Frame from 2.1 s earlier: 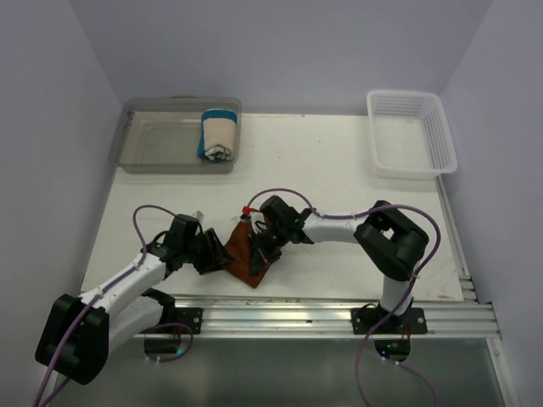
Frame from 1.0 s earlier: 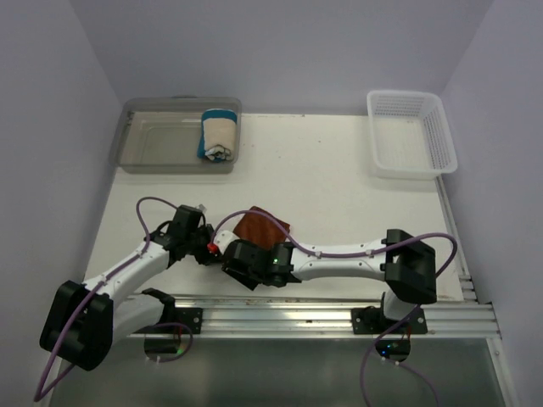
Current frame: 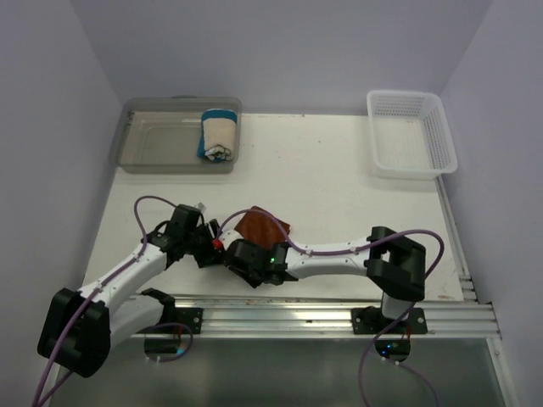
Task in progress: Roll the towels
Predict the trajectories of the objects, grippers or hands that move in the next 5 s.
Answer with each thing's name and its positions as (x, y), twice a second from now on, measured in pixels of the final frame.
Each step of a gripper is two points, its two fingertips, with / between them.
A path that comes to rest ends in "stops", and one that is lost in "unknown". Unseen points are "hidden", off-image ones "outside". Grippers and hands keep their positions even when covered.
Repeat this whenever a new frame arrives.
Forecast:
robot's left gripper: (222, 260)/(235, 252) (220, 254)/(236, 245) (220, 259)/(236, 250) (222, 255)/(236, 248) (230, 251)/(236, 248) (229, 251)/(233, 248) (229, 251)/(233, 249) (229, 251)/(233, 249) (229, 251)/(234, 249) (221, 254)/(238, 245) (219, 241)/(237, 232)
robot's right gripper: (250, 274)/(250, 274) (249, 267)/(249, 267) (249, 264)/(249, 264) (250, 264)/(250, 264) (250, 264)/(251, 264) (257, 255)/(266, 250) (244, 267)/(254, 256) (239, 275)/(249, 261) (245, 269)/(249, 263) (250, 266)/(250, 266) (244, 271)/(244, 270)

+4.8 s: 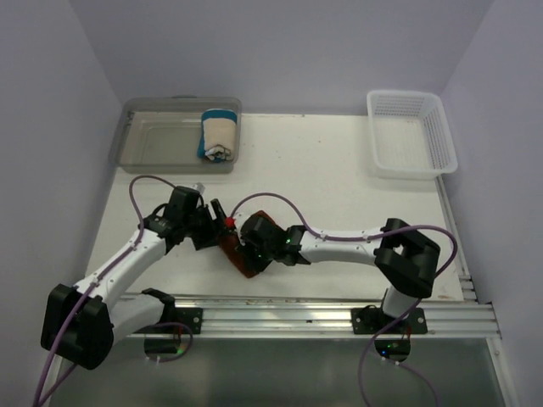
robot's left gripper: (219, 242)/(237, 232) (215, 250)/(234, 241) (214, 262)/(229, 254) (218, 257)/(231, 250) (226, 251)/(229, 249) (226, 251)/(229, 249) (226, 252)/(229, 250) (226, 253)/(228, 251) (219, 258)/(234, 247) (217, 249)/(235, 237) (216, 254)/(235, 242)
robot's right gripper: (246, 268)/(246, 268) (246, 268)/(246, 268) (246, 268)/(246, 268) (246, 268)/(247, 267) (248, 265)/(254, 262) (243, 263)/(253, 253) (241, 275)/(250, 261) stops

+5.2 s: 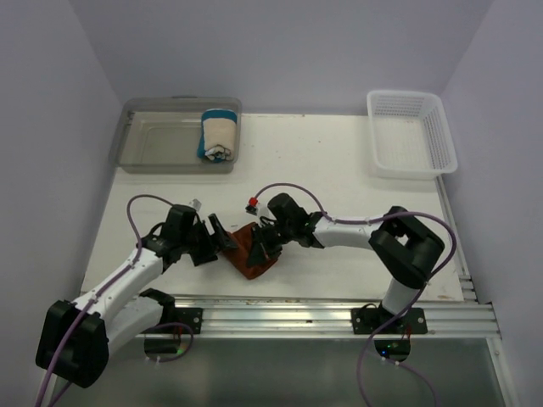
robot's left gripper: (217, 256)/(236, 245) (222, 256)/(233, 249) (224, 251)/(229, 249) (223, 253)/(228, 251) (223, 253)/(228, 250) (218, 256)/(232, 247) (216, 242)/(233, 231) (214, 253)/(232, 241) (217, 253)/(235, 242) (222, 250)/(239, 239) (232, 244)/(241, 238)
robot's right gripper: (248, 265)/(248, 265) (246, 267)/(247, 267) (247, 258)/(258, 252) (236, 273)/(247, 257) (235, 279)/(244, 263) (241, 270)/(241, 270) (249, 261)/(250, 261) (248, 264)/(248, 264) (249, 259)/(249, 259) stops

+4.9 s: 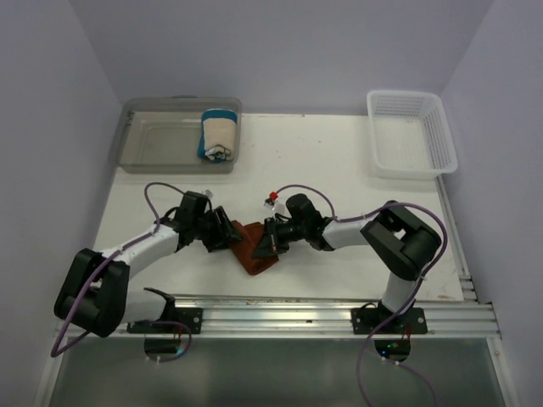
brown towel: (254, 247) (255, 245) (248, 251) (246, 251) (247, 251) (248, 250) (250, 249) (251, 249) (253, 250) (256, 250) (241, 242)
robot's left gripper: (230, 245)/(241, 238) (238, 239)/(240, 238) (232, 245)/(233, 244) (232, 245)/(233, 244) (231, 246)/(235, 243) (223, 245)/(238, 235) (224, 244)/(239, 235) (233, 242)/(248, 235) (239, 243)/(254, 237) (249, 242)/(257, 239) (237, 235)/(244, 233)
robot's right gripper: (252, 257)/(252, 257) (260, 247)/(268, 245) (248, 260)/(260, 246) (242, 274)/(253, 258) (246, 268)/(249, 265) (250, 265)/(253, 263) (251, 264)/(254, 263) (252, 263)/(254, 263) (257, 263)/(259, 263) (258, 261)/(259, 262) (266, 243)/(277, 242)

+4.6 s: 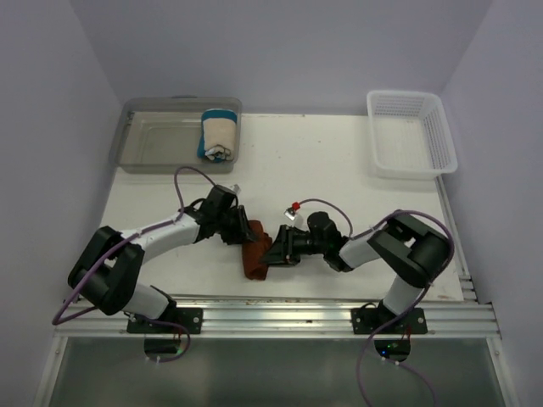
brown towel: (256, 250) (236, 239) (234, 243) (234, 245) (234, 246) (234, 248) (234, 248) (232, 248) (217, 205) (197, 148) (196, 133)
robot's left gripper: (249, 241)/(255, 239) (231, 228)/(238, 227) (228, 233)/(236, 232) (230, 234)/(238, 233) (225, 237)/(243, 235) (220, 240)/(243, 237) (220, 244)/(245, 240) (229, 249)/(236, 248) (215, 211)/(221, 211) (196, 145)/(203, 144) (196, 132)/(202, 131)
robot's right gripper: (259, 260)/(264, 262) (277, 241)/(288, 239) (257, 251)/(274, 242) (233, 259)/(256, 247) (247, 257)/(271, 247) (270, 257)/(296, 249) (273, 258)/(299, 250) (273, 258)/(299, 251) (274, 257)/(300, 249) (277, 246)/(304, 240) (271, 231)/(296, 227)

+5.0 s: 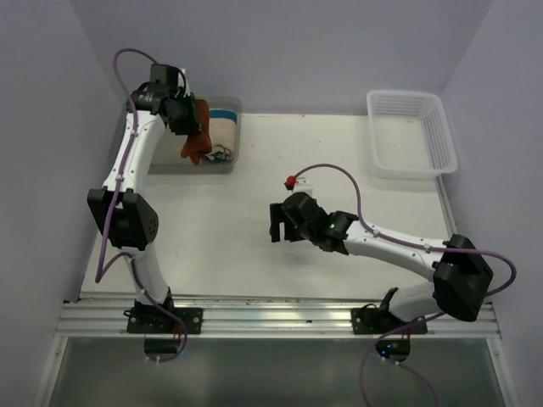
brown towel: (196, 132) (188, 131) (189, 133) (190, 136) (193, 137) (200, 138) (203, 151) (199, 162) (199, 164) stops
clear grey plastic bin: (177, 135) (177, 135) (177, 135) (177, 136) (180, 142) (188, 153) (190, 160) stops
beige and teal rolled towel: (218, 136) (218, 136) (218, 136) (218, 135) (220, 139) (228, 149) (229, 155) stops
robot's left gripper: (196, 132)/(202, 131) (188, 131)/(193, 129) (187, 133)/(192, 132) (190, 137)/(195, 135) (194, 135)/(199, 133) (199, 137)/(204, 135) (196, 150)/(200, 147) (199, 164)/(202, 161) (198, 169)/(202, 166) (193, 171)/(197, 168) (192, 170)/(203, 166)
robot's right gripper: (271, 231)/(296, 227) (234, 165)/(254, 166) (224, 162)/(240, 164) (231, 160)/(238, 162) (236, 162)/(239, 163) (248, 174)/(251, 175) (251, 179)/(254, 180) stops

